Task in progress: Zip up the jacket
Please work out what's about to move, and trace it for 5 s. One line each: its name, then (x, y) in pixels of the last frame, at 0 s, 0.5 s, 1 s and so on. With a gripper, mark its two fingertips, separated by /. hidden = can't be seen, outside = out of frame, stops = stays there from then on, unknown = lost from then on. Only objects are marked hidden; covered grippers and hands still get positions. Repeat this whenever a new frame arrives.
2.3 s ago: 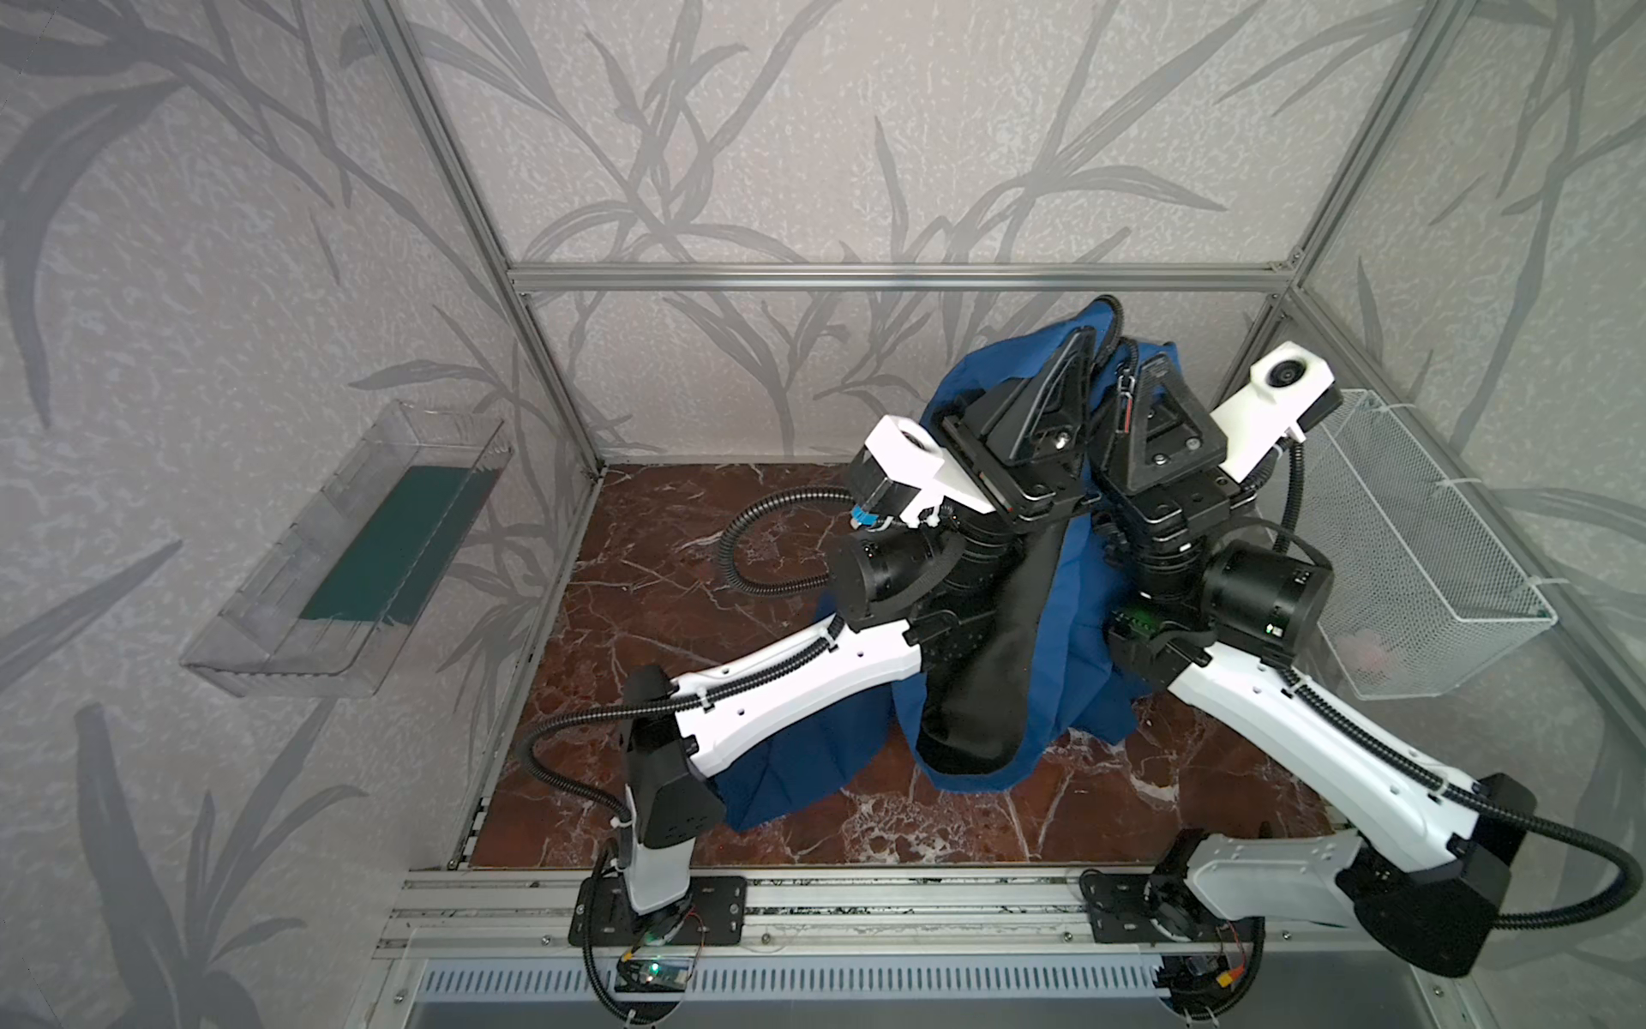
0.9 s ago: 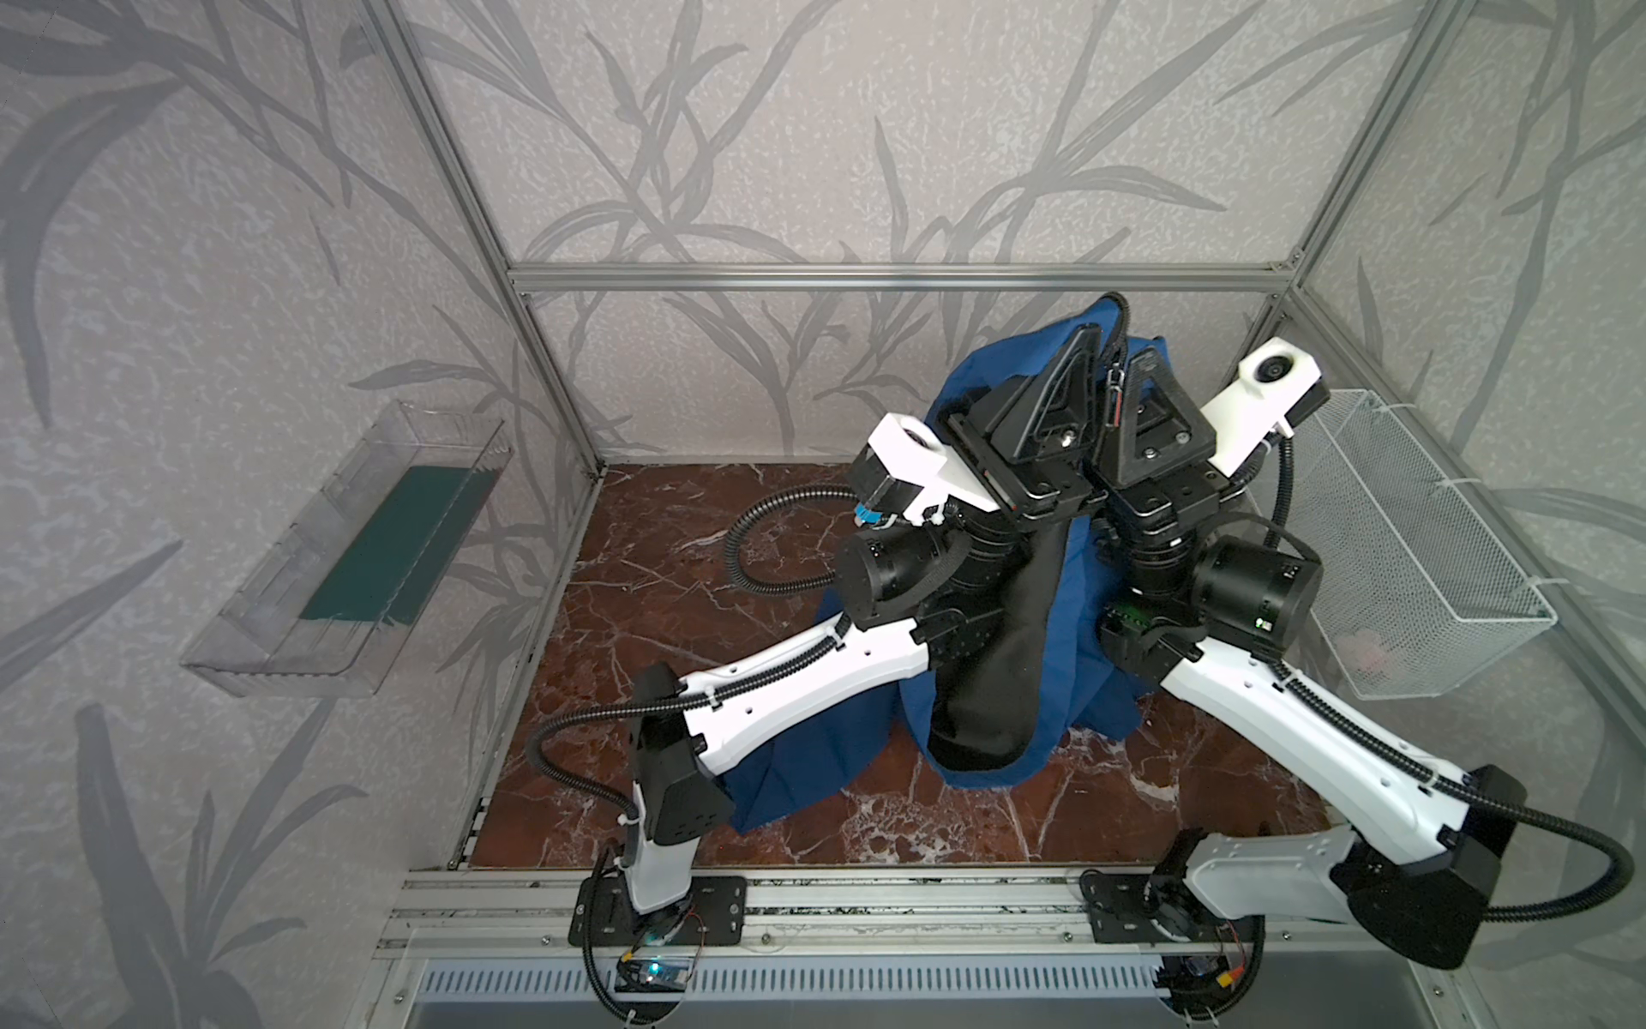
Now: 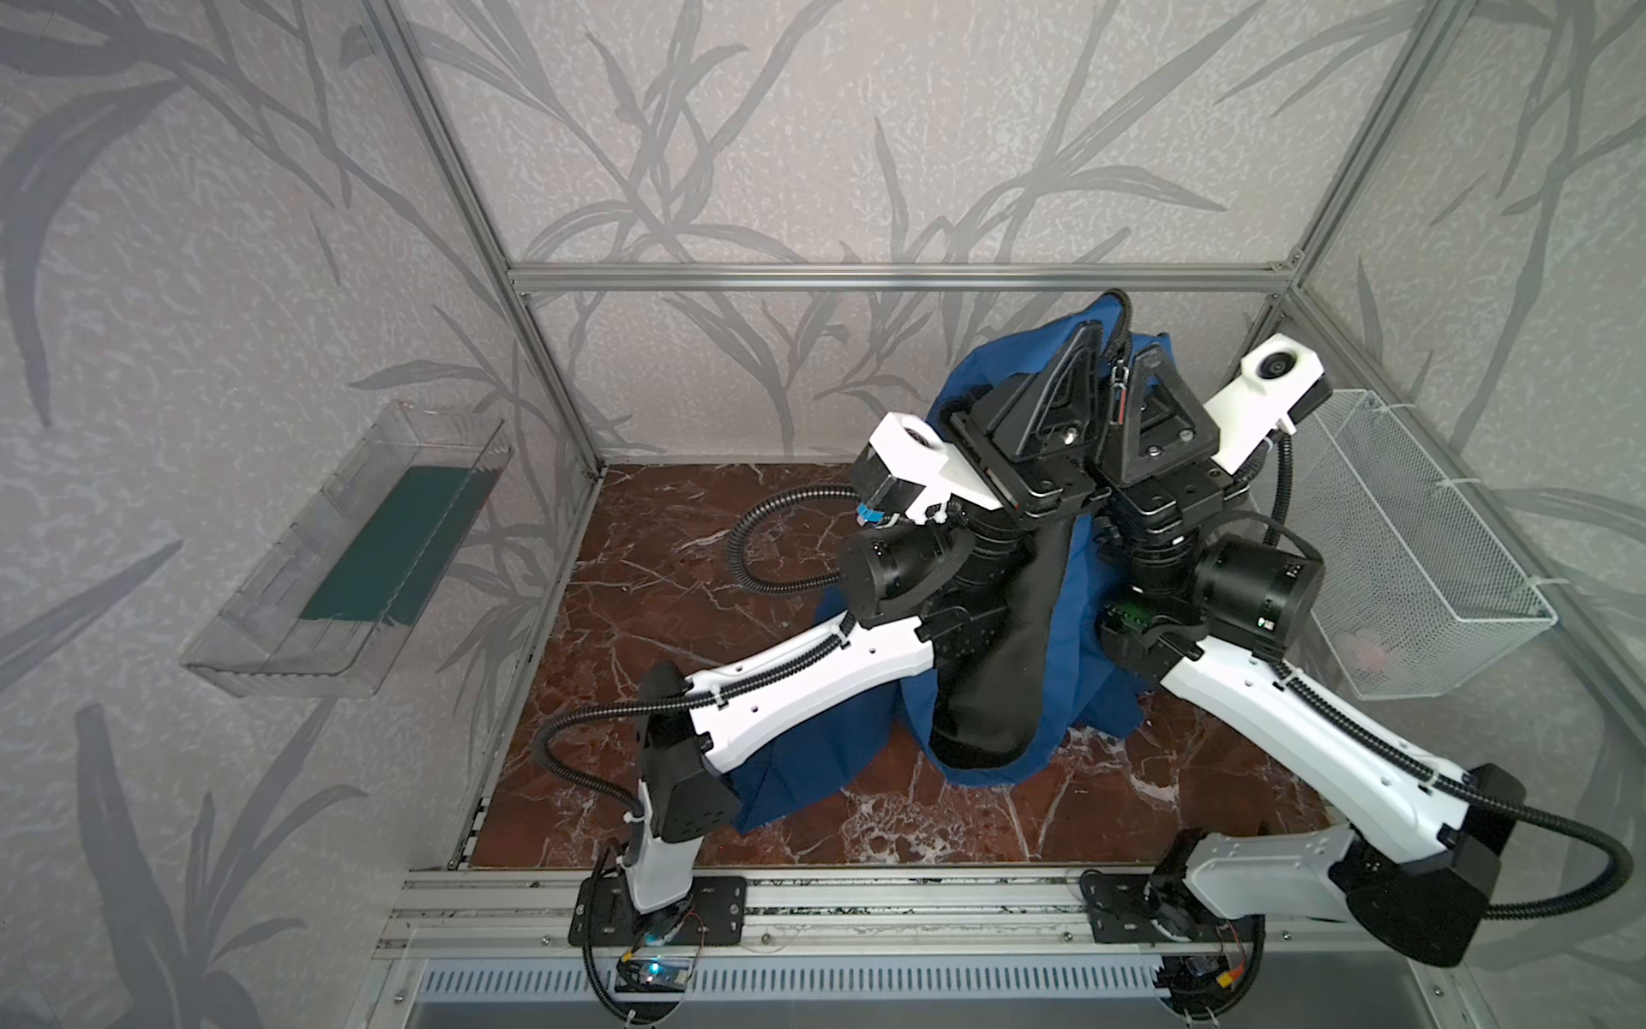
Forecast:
blue jacket: (980, 599) (981, 598) (982, 597) (983, 594) (984, 595) (977, 606) (954, 621) (923, 576) (921, 572) (937, 602) (933, 604)
left gripper: (1085, 324)/(1101, 332) (1087, 322)/(1103, 330) (1091, 319)/(1106, 326) (1093, 316)/(1108, 324) (1093, 318)/(1108, 326) (1082, 322)/(1097, 330) (964, 299)/(979, 308) (791, 290)/(804, 303) (821, 446)/(829, 463) (844, 611)/(847, 634) (825, 666)/(826, 692)
right gripper: (1121, 358)/(1144, 350) (1121, 353)/(1144, 345) (1124, 350)/(1147, 342) (1126, 347)/(1149, 339) (1124, 345)/(1147, 337) (1118, 363)/(1140, 355) (1074, 394)/(1091, 388) (1044, 407)/(1057, 403) (1044, 540)/(1054, 533) (1013, 630)/(1021, 623) (1000, 639)/(1007, 631)

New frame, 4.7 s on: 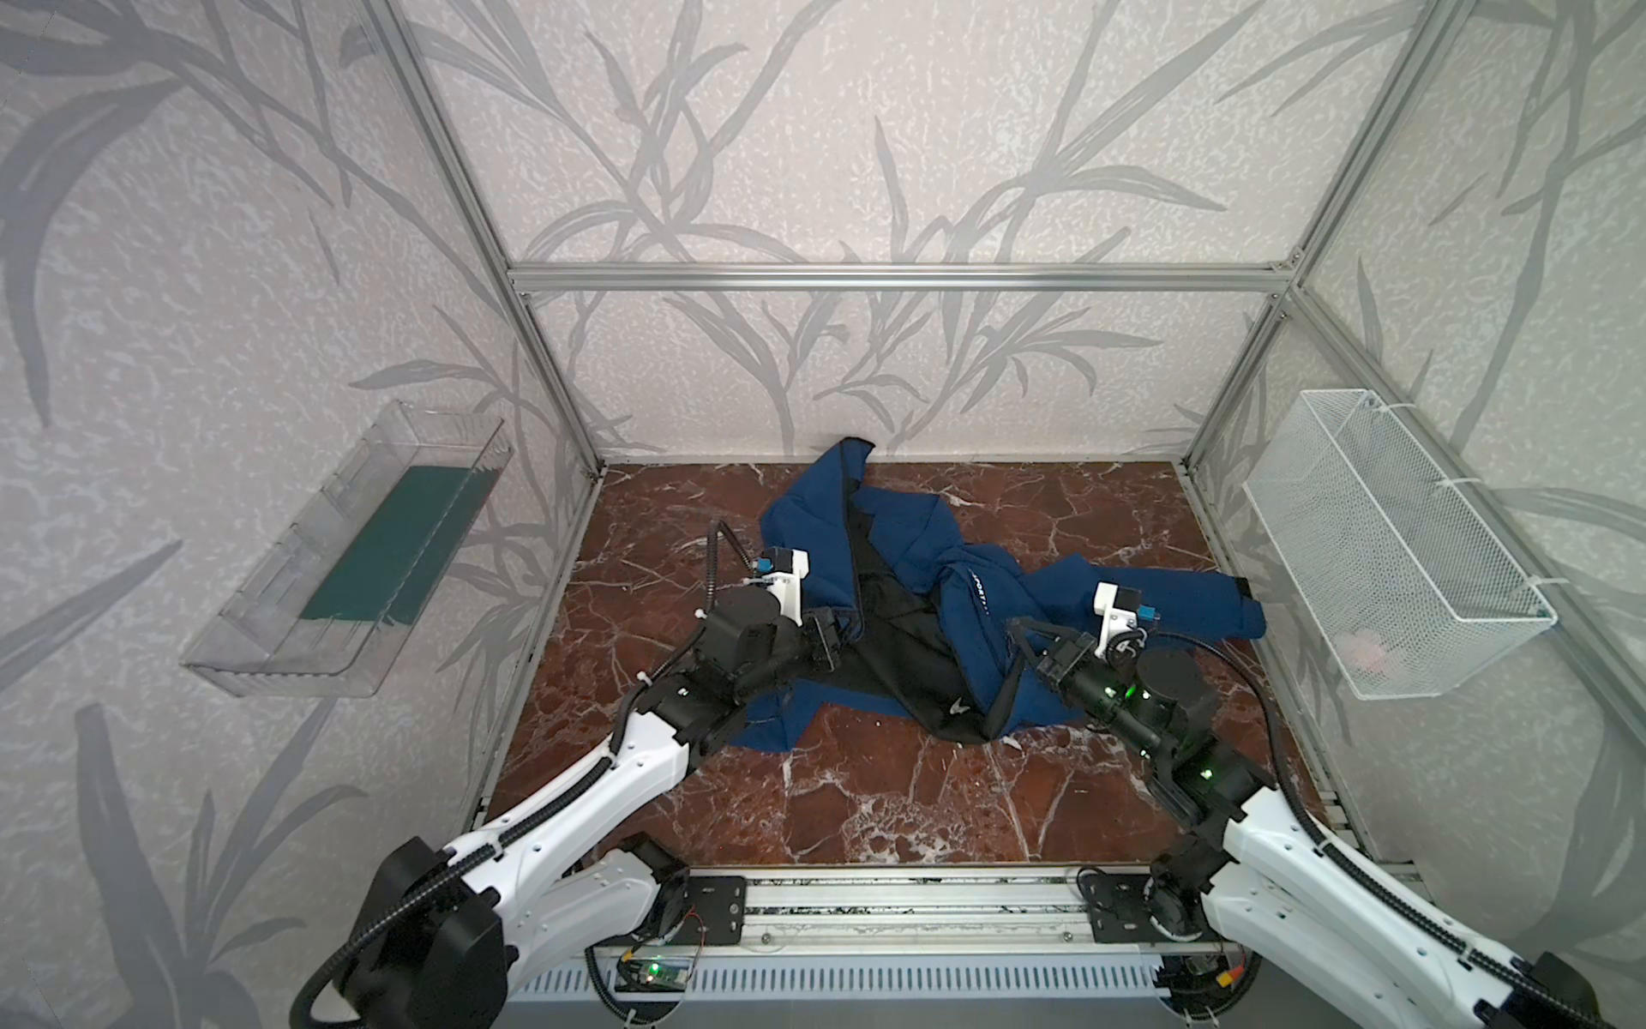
left gripper: (838, 625)/(841, 651) (818, 687)/(818, 713) (831, 684)/(831, 710) (849, 687)/(849, 707) (854, 687)/(854, 707) (850, 683)/(850, 704) (850, 683)/(850, 704) (862, 683)/(862, 706) (880, 682)/(880, 707) (905, 698)/(905, 726) (923, 713)/(922, 739)
right gripper: (1013, 630)/(1021, 623) (993, 643)/(1000, 635) (998, 641)/(1006, 633) (1000, 635)/(1008, 628) (1036, 684)/(1044, 677) (1040, 704)/(1050, 697) (1063, 722)/(1075, 709) (1077, 737)/(1087, 717) (1075, 751)/(1080, 725) (1055, 786)/(1060, 755) (1034, 785)/(1041, 756)

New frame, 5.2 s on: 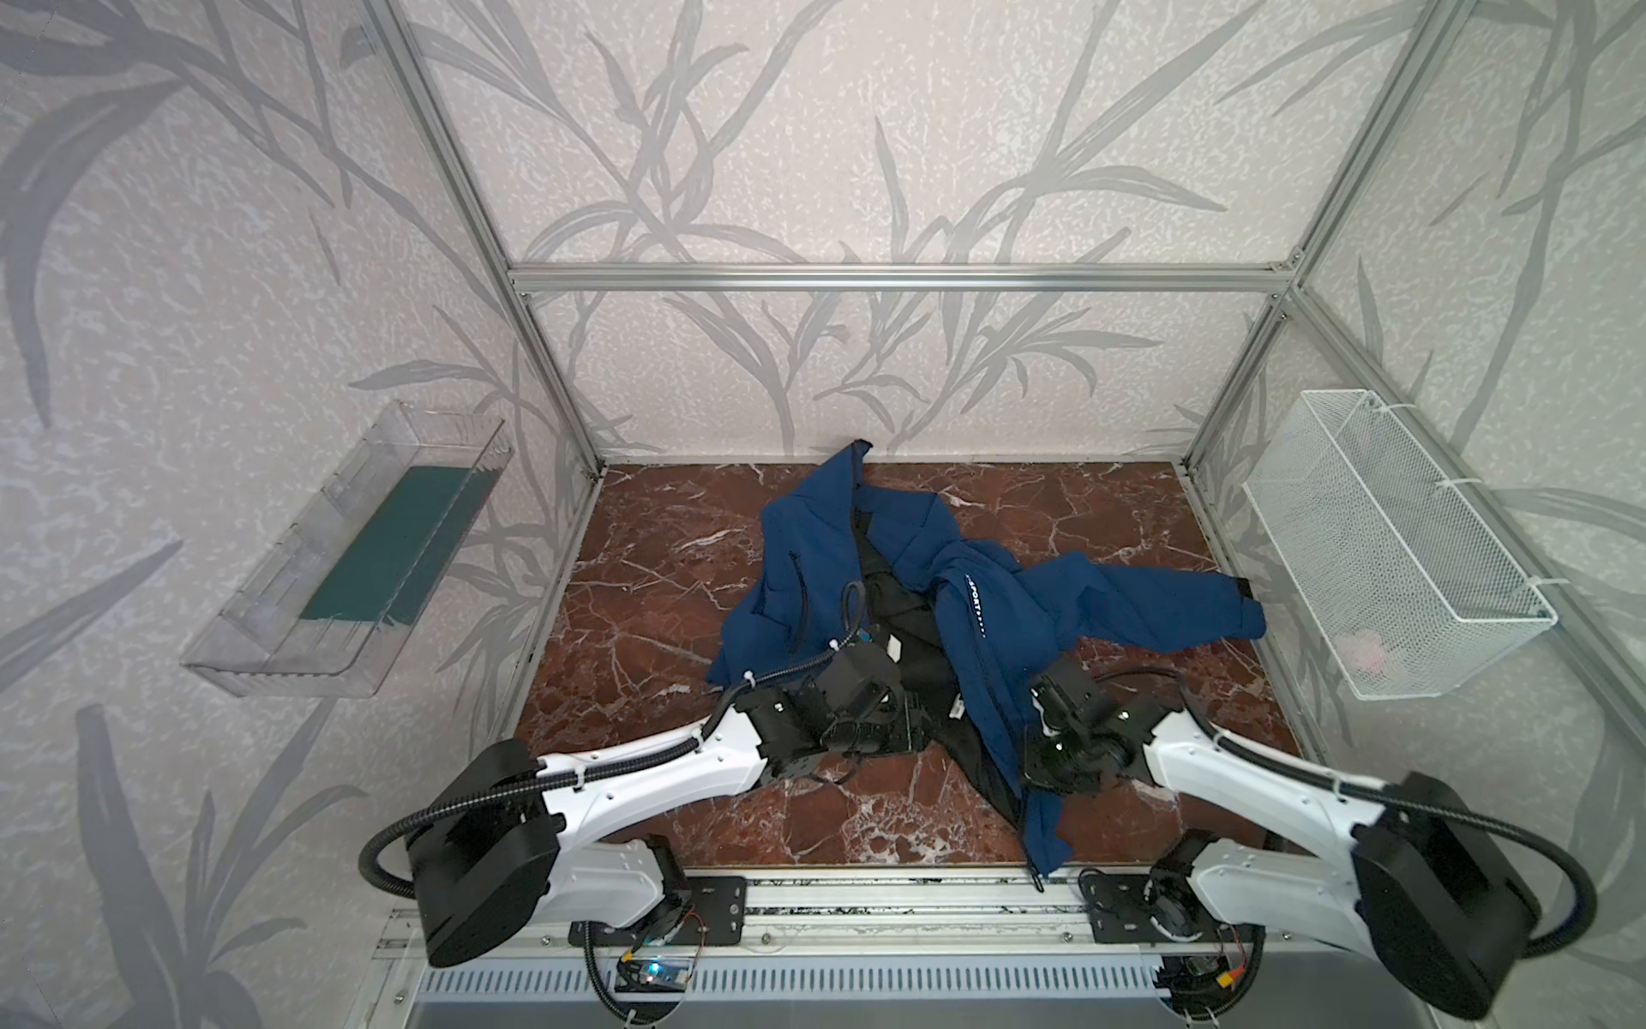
blue jacket: (939, 620) (919, 582) stops
left gripper: (929, 718)/(926, 743) (929, 685)/(927, 711) (952, 705)/(948, 732) (978, 724)/(973, 749) (992, 734)/(987, 751) (997, 741)/(992, 755) (997, 744)/(992, 757) (995, 734)/(990, 747) (1006, 715)/(1001, 728) (1015, 695)/(1009, 709) (1023, 674)/(1018, 689)
right gripper: (1026, 774)/(1034, 749) (985, 712)/(992, 686) (1009, 748)/(1017, 720) (1017, 766)/(1024, 743) (1012, 758)/(1017, 741) (1009, 757)/(1014, 744) (1014, 758)/(1019, 745) (1023, 747)/(1028, 734) (1025, 731)/(1031, 718) stops

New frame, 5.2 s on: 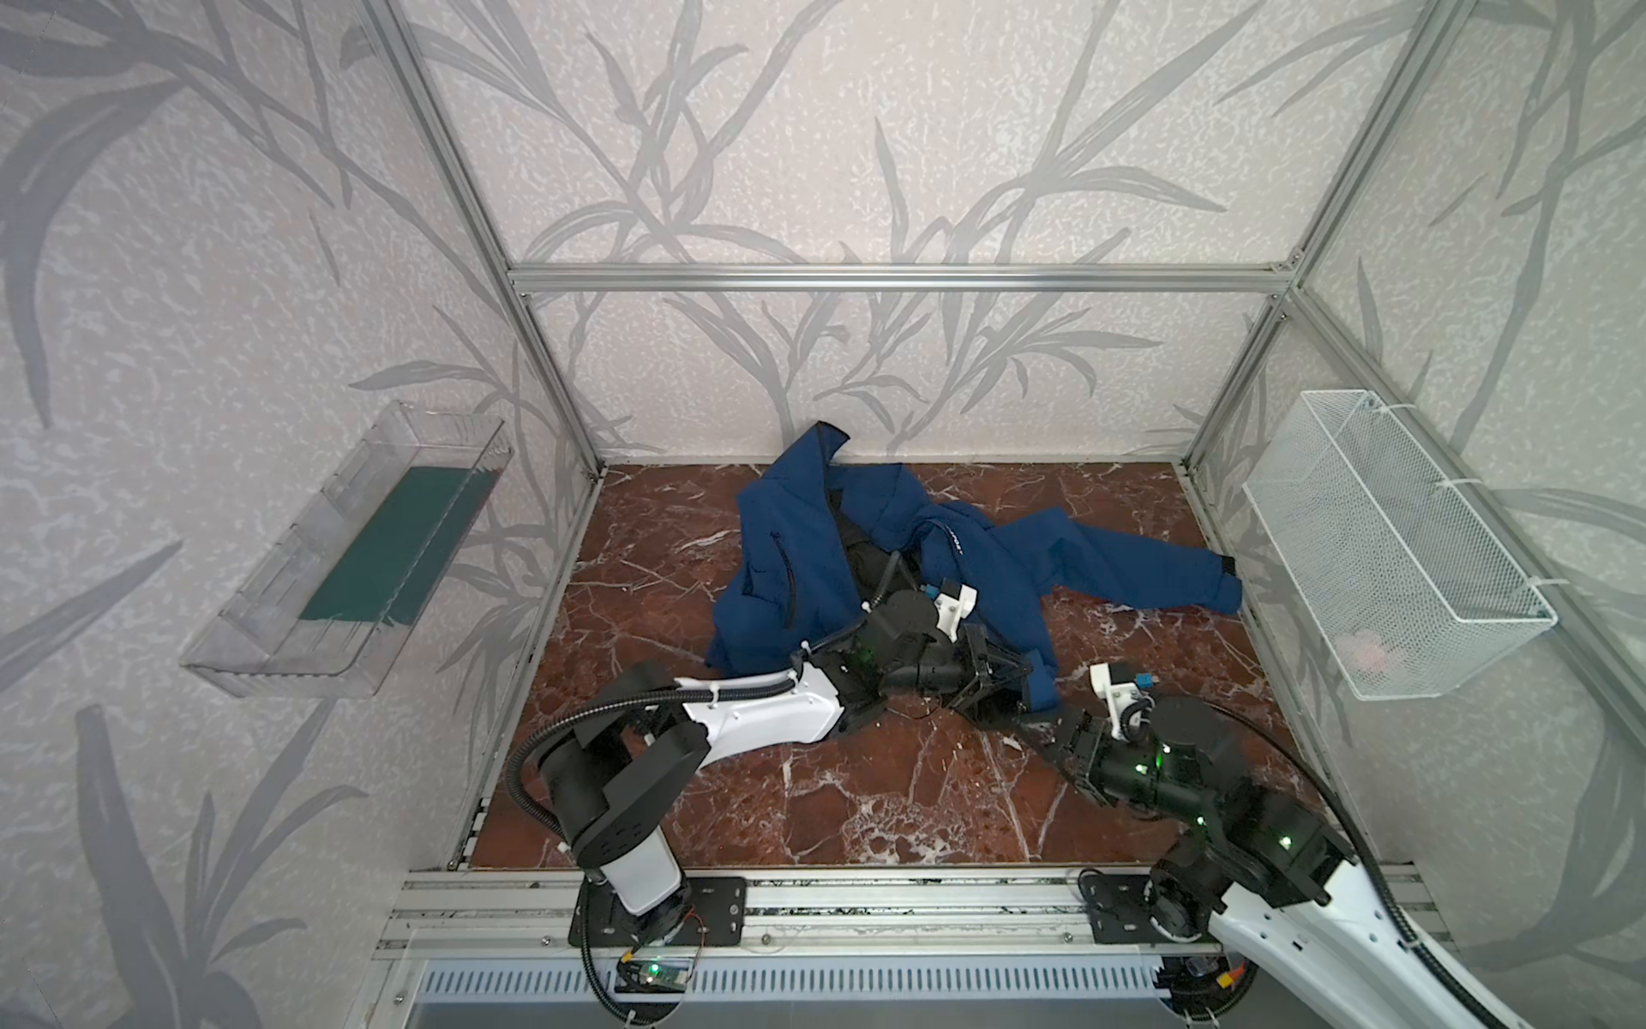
left gripper: (1026, 666)/(1021, 682) (1020, 664)/(1015, 681) (1014, 662)/(1009, 680) (1008, 663)/(1002, 682) (1003, 666)/(997, 688) (980, 664)/(973, 688) (923, 659)/(917, 685) (865, 654)/(862, 681) (844, 652)/(840, 681) (868, 655)/(863, 684) (881, 662)/(876, 683)

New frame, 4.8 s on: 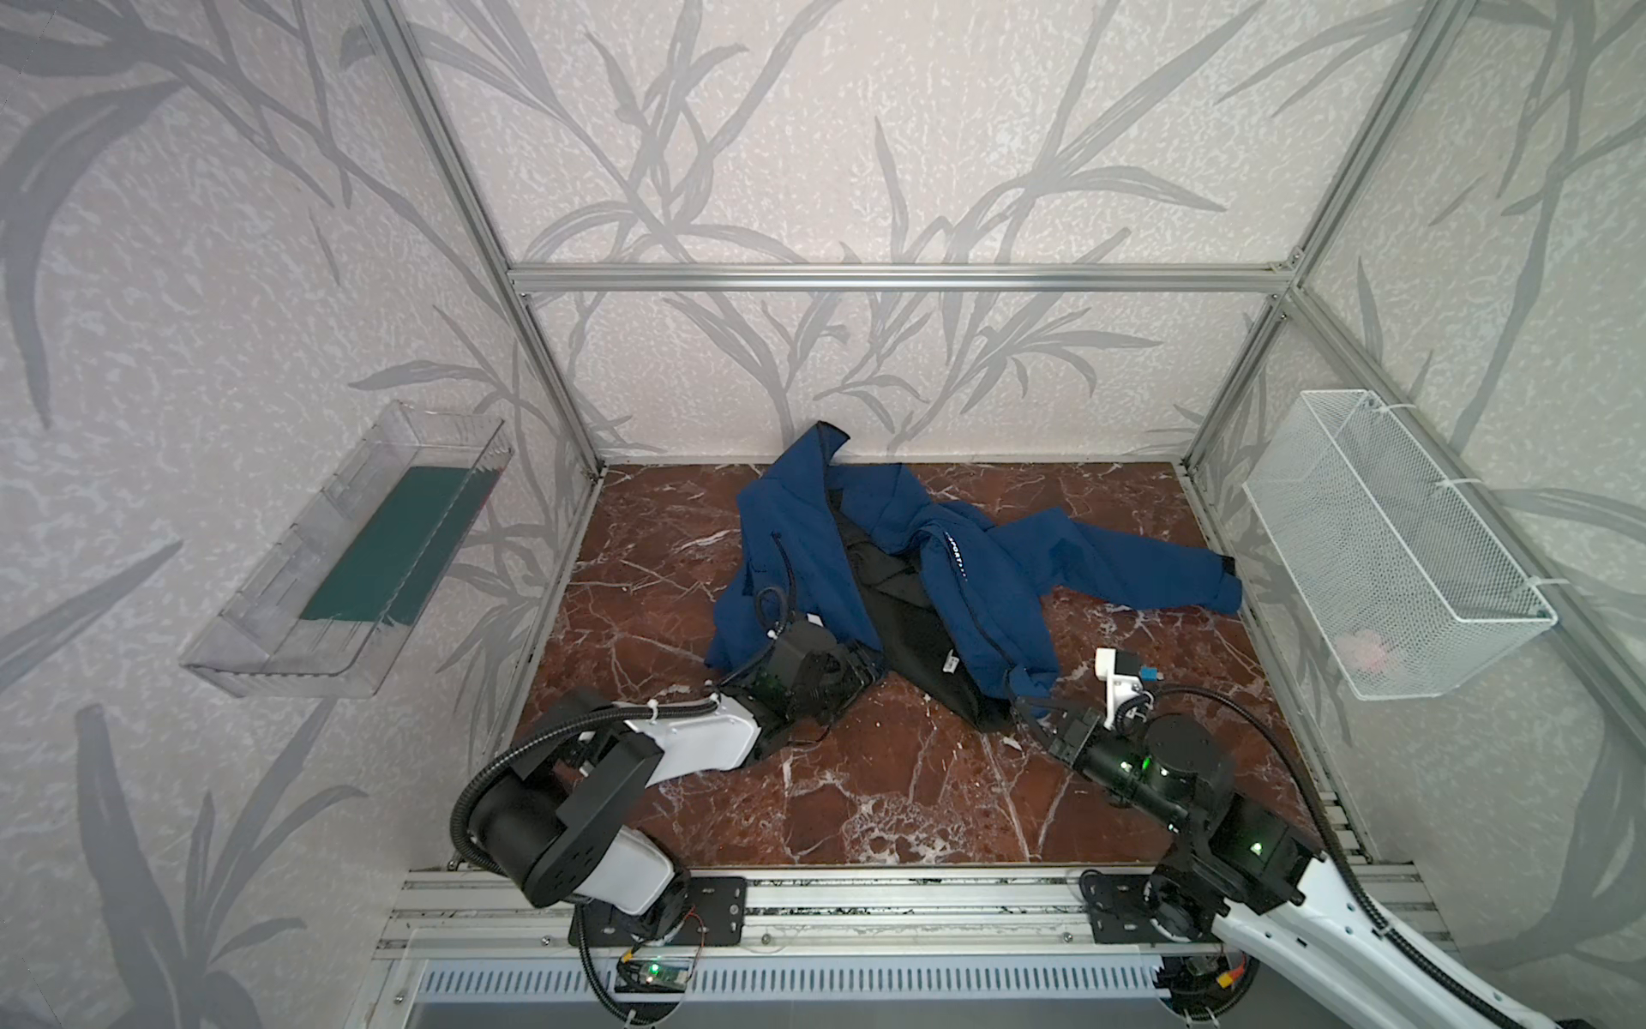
blue jacket: (923, 579) (923, 579) (923, 579) (923, 578) (922, 573) (911, 604) stops
left gripper: (874, 659)/(869, 684) (882, 665)/(878, 681) (879, 664)/(876, 677) (880, 659)/(878, 671) (885, 582)/(889, 592) (882, 491)/(891, 499) (880, 444)/(890, 452) (886, 413)/(894, 420) (896, 406)/(903, 414) stops
right gripper: (1016, 713)/(1024, 702) (1016, 712)/(1024, 701) (1018, 711)/(1026, 701) (1020, 710)/(1027, 700) (994, 641)/(1003, 632) (962, 530)/(972, 523) (947, 466)/(958, 458) (940, 431)/(951, 424) (939, 418)/(949, 411) stops

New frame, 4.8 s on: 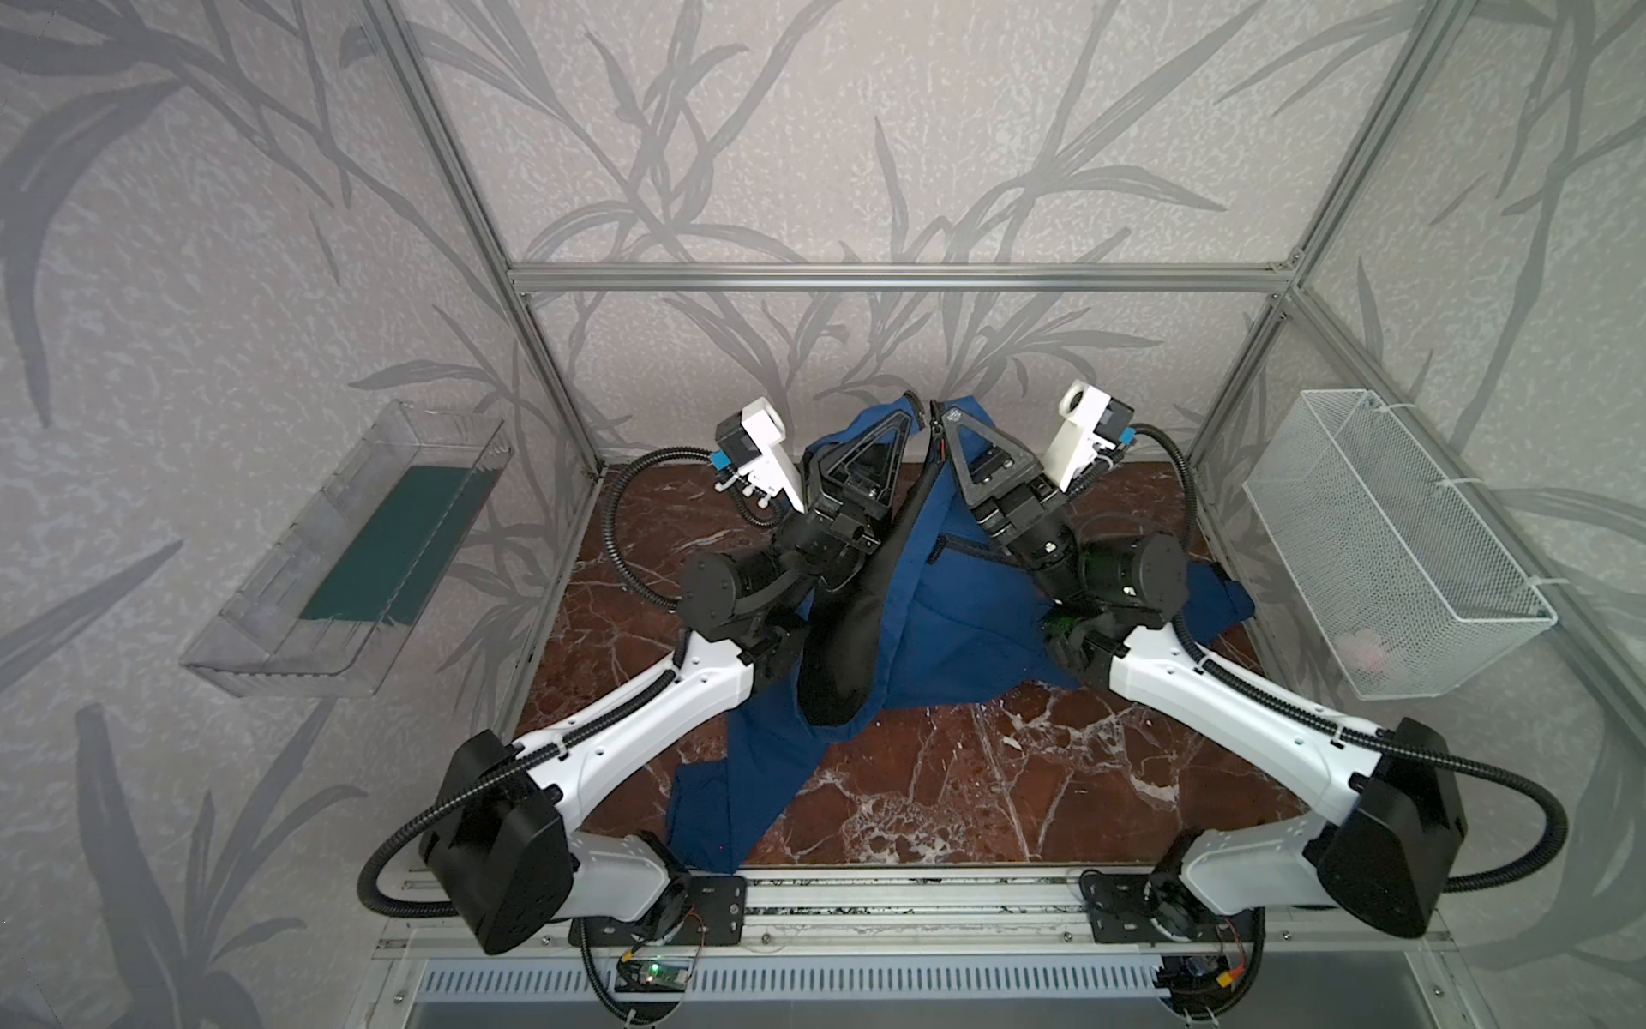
blue jacket: (913, 615) (913, 615) (915, 615) (916, 617) (916, 617) (916, 617) (916, 620) (916, 626) (914, 652) (911, 665) (910, 666)
left gripper: (903, 409)/(910, 417) (909, 409)/(917, 417) (915, 411)/(922, 419) (921, 417)/(929, 424) (923, 419)/(930, 426) (926, 419)/(933, 427) (930, 421)/(938, 429) (935, 440)/(943, 448) (928, 507)/(936, 514) (922, 547)/(930, 555) (923, 555)/(930, 563)
right gripper: (941, 417)/(952, 409) (937, 417)/(947, 409) (942, 415)/(953, 407) (949, 417)/(959, 409) (951, 417)/(961, 409) (954, 417)/(964, 409) (956, 419)/(967, 411) (951, 432)/(961, 424) (937, 490)/(947, 482) (930, 521)/(942, 511) (933, 537)/(945, 529)

